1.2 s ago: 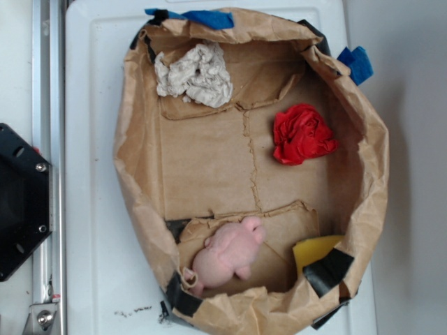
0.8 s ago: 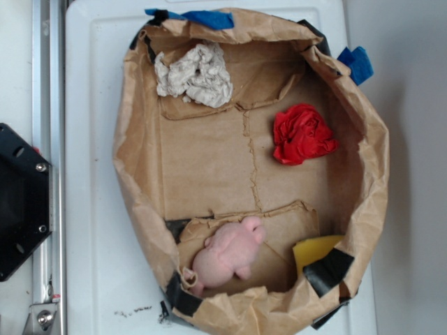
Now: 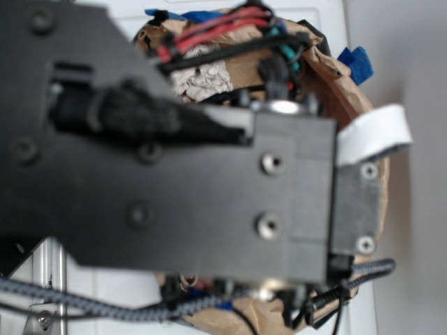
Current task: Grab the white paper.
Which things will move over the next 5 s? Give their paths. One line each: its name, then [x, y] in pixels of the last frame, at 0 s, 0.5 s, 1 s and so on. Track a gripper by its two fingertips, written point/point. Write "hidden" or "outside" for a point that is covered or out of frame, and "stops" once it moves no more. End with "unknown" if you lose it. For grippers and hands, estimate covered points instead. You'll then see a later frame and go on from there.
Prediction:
robot's right gripper: [229, 144]/[274, 222] [230, 142]/[277, 219] [190, 113]/[262, 152] [187, 88]/[258, 117] [187, 88]/[258, 117] [214, 96]/[281, 115] [192, 80]/[257, 92] [183, 76]/[248, 79] [180, 68]/[246, 65] [188, 70]/[250, 66] [189, 72]/[240, 69]

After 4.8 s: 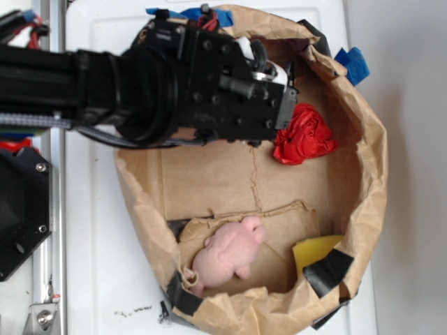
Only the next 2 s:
robot's right gripper: [186, 71]/[244, 67] [198, 72]/[230, 71] [205, 74]/[224, 74] [212, 69]/[230, 72] [220, 68]/[238, 83]

